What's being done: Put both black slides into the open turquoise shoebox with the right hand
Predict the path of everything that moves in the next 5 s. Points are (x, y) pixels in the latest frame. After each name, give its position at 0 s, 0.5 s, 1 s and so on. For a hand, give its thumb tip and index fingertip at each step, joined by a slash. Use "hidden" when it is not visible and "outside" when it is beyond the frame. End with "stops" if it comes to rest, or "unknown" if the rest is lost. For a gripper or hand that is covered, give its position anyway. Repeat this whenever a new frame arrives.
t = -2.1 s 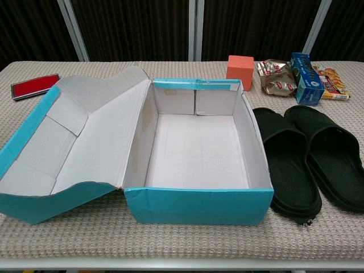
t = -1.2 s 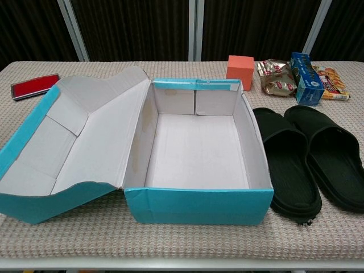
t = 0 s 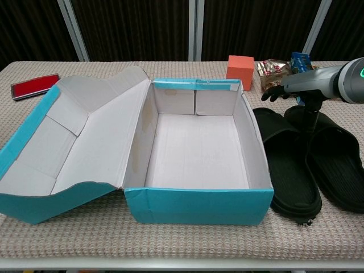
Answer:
black slide: (287, 163) (287, 163) (287, 163) (287, 163) (286, 163) (291, 129) (291, 80) (266, 40) (179, 71) (149, 95) (149, 113)
right robot hand: (306, 136)/(262, 100) (294, 134)/(260, 100) (290, 136)/(259, 110) (287, 133)/(260, 113) (284, 130)/(259, 111) (304, 99)/(279, 76) (313, 54)/(289, 33) (292, 18)/(270, 3) (210, 61)/(193, 28) (181, 85)/(165, 56) (180, 103)/(165, 73)

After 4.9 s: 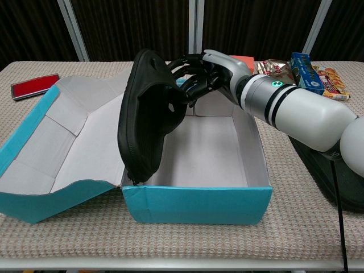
black slide: (149, 113) (152, 118) (155, 126) (163, 138) (162, 140) stops
right robot hand: (180, 101)/(164, 71) (181, 114)/(166, 82) (183, 122)/(168, 89) (184, 127)/(171, 95) (183, 128)/(170, 80) (212, 99)/(194, 42) (302, 94)/(269, 40) (356, 121)/(312, 74) (356, 142)/(307, 100) (348, 143)/(299, 107) (341, 141)/(298, 109)

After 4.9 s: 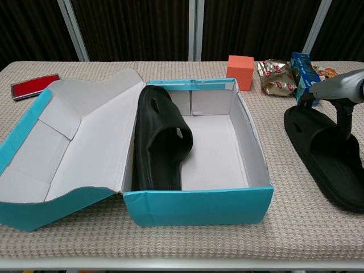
black slide: (161, 142) (161, 142) (161, 142) (161, 142) (161, 142) (161, 142) (161, 142) (162, 142) (163, 144) (167, 148) (170, 150)
black slide: (330, 156) (331, 157) (334, 155) (334, 135) (324, 61) (251, 79) (240, 95) (231, 113) (232, 129) (229, 140) (227, 143)
turquoise shoebox: (137, 152) (137, 152) (137, 152) (137, 152) (137, 152) (137, 152) (137, 152) (138, 153) (140, 154) (142, 162) (146, 164)
right robot hand: (343, 141)/(299, 109) (336, 138)/(297, 110) (335, 129)/(302, 104) (341, 111)/(311, 82) (358, 31)/(326, 5) (279, 53)/(254, 14) (264, 72)/(237, 37) (252, 92)/(224, 59) (253, 113)/(224, 80) (247, 119)/(214, 92) (241, 124)/(216, 86)

